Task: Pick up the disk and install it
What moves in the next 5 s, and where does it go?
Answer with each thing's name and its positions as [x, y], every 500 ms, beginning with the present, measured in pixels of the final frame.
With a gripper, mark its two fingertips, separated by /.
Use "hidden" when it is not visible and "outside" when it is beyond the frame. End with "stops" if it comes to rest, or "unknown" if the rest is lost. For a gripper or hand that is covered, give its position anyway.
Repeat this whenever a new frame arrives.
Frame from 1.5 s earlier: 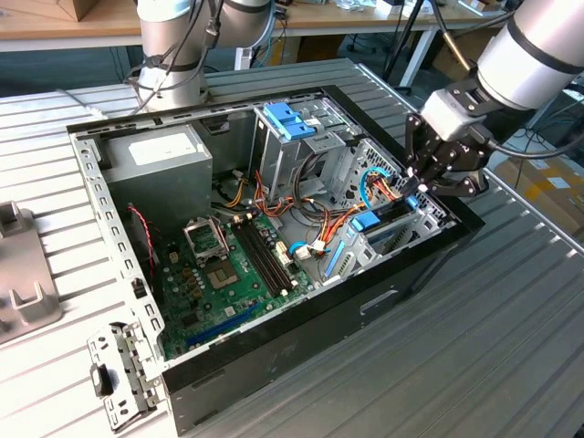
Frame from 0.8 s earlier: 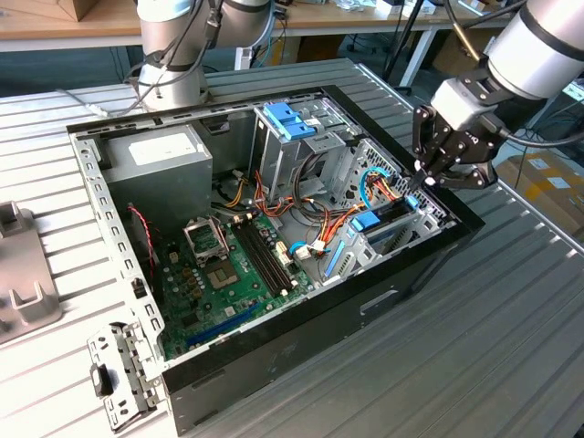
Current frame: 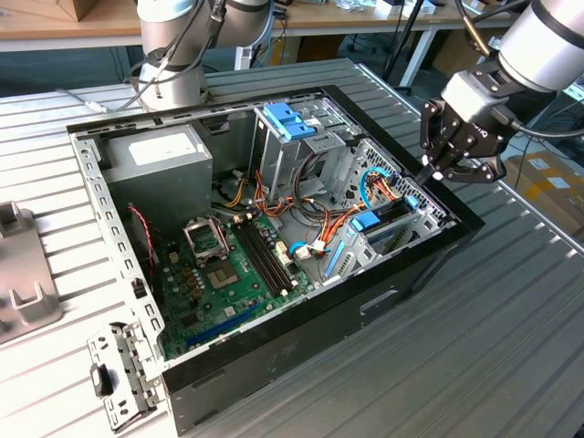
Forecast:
gripper: [425, 178]/[425, 178] [426, 177]/[426, 178] [426, 177]/[426, 177] [426, 177]/[426, 178] [425, 178]/[425, 178] [417, 167]/[429, 182] [413, 169]/[425, 184] [406, 170]/[418, 185] [399, 166]/[411, 181] stops

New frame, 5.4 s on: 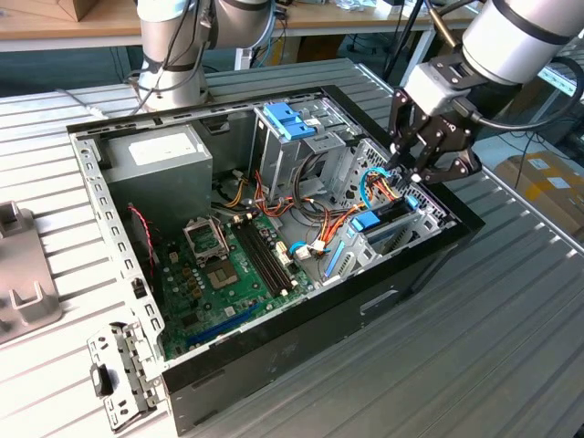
gripper: [393, 168]/[405, 183] [391, 171]/[402, 186] [391, 172]/[402, 186] [395, 177]/[398, 181] [395, 177]/[398, 181] [394, 178]/[397, 181] [392, 179]/[395, 183] [389, 181]/[392, 185] [388, 183]/[390, 187] stops

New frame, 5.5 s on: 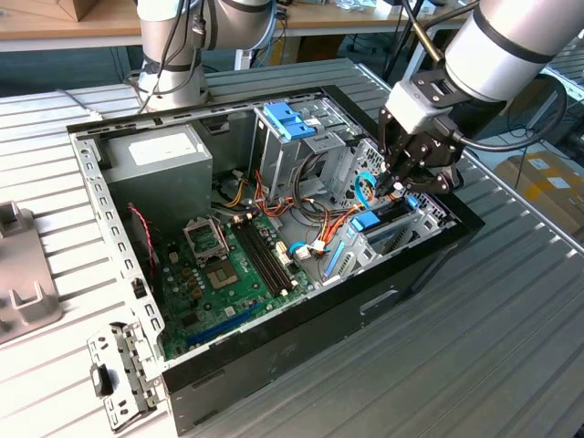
gripper: [385, 186]/[388, 190] [385, 186]/[387, 190] [385, 189]/[388, 193] [386, 190]/[389, 194] [387, 191]/[390, 195] [387, 192]/[390, 196] [387, 192]/[390, 196] [387, 193]/[390, 196] [390, 194]/[393, 198] [392, 196]/[395, 200] [393, 197]/[396, 201]

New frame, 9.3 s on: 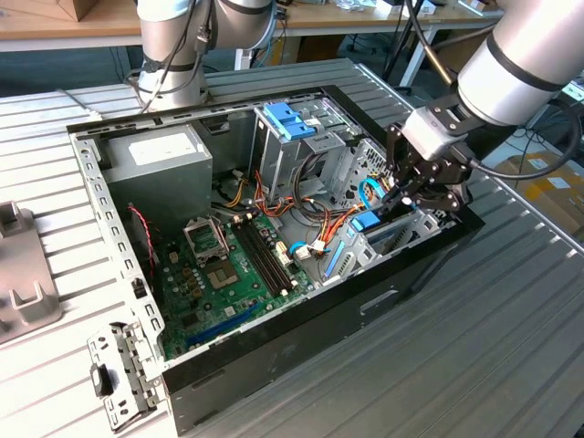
gripper: [394, 200]/[397, 204] [395, 199]/[398, 203] [395, 200]/[398, 204] [394, 201]/[397, 205] [394, 201]/[397, 205] [394, 195]/[401, 203] [398, 187]/[404, 196] [398, 194]/[399, 194] [396, 197]/[396, 198] stops

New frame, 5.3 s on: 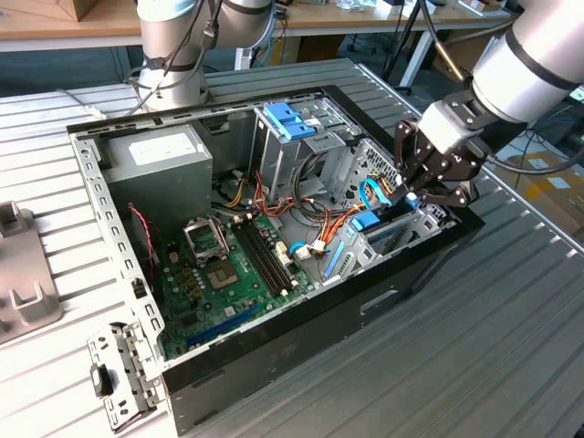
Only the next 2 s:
gripper: [400, 195]/[400, 195] [408, 189]/[408, 189] [418, 183]/[418, 184] [422, 179]/[423, 180] [424, 178]/[424, 178]

